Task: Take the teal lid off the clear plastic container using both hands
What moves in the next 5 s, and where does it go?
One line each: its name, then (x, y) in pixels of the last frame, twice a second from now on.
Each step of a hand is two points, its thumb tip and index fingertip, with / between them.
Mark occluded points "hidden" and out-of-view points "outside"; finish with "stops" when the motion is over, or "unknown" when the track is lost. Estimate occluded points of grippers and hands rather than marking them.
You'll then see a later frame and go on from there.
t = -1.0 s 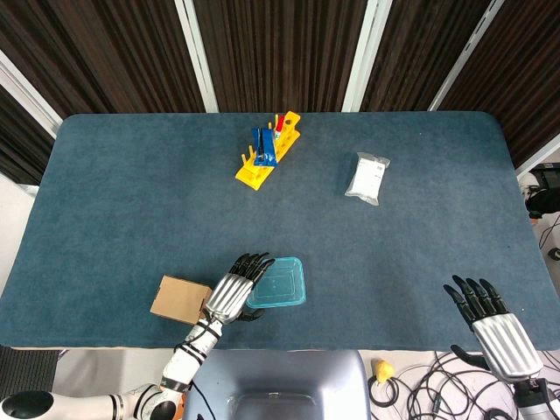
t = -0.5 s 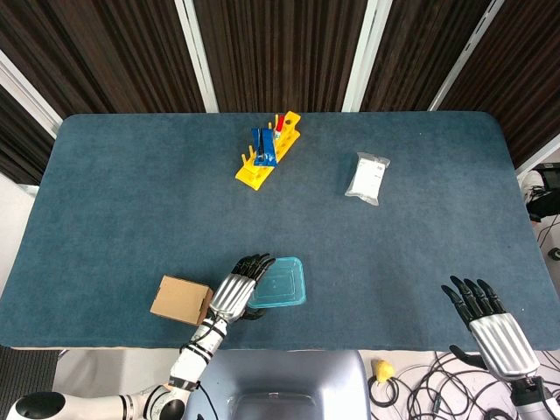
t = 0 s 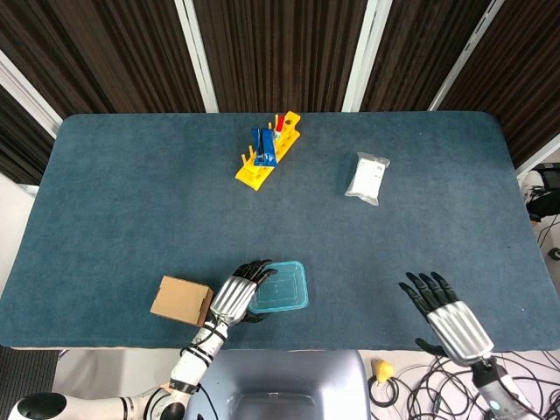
teal plastic lid: (279, 287) (279, 288) (276, 290) (276, 289) (274, 288) (270, 288) (268, 288) (266, 286) (264, 286) stops
clear plastic container: (279, 287) (279, 288) (276, 290) (276, 289) (274, 288) (270, 288) (268, 288) (266, 288) (264, 288) stops
left robot hand: (268, 315)/(277, 271) (267, 316)/(278, 273) (266, 317)/(276, 275) (265, 317)/(274, 274) (263, 316)/(272, 274) (260, 316)/(268, 274) (257, 316)/(266, 274) (254, 315)/(264, 274) (253, 315)/(263, 274) stops
right robot hand: (416, 339)/(399, 283) (326, 318)/(308, 260) (300, 313)/(282, 256) (300, 310)/(284, 253) (299, 306)/(284, 248) (295, 305)/(279, 246) (292, 304)/(276, 246) (288, 300)/(271, 241) (286, 300)/(268, 243) (281, 292)/(264, 239) (275, 297)/(257, 244)

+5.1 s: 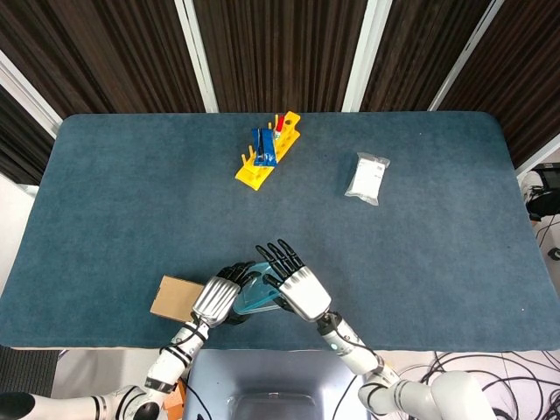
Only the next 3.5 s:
teal plastic lid: (259, 287) (260, 289) (268, 284) (293, 273) (333, 264) (348, 270) stops
clear plastic container: (260, 289) (260, 289) (265, 284) (252, 270) stops
left robot hand: (249, 315)/(261, 274) (249, 315)/(261, 274) (248, 306)/(260, 254) (237, 291)/(246, 244) (221, 285)/(229, 238) (208, 289)/(218, 242) (175, 299)/(184, 252) (115, 322)/(119, 274)
right robot hand: (274, 298)/(255, 246) (277, 304)/(256, 258) (285, 311)/(261, 263) (309, 302)/(286, 253) (343, 289)/(326, 238) (355, 297)/(338, 246) (388, 315)/(373, 264) (470, 329)/(473, 270)

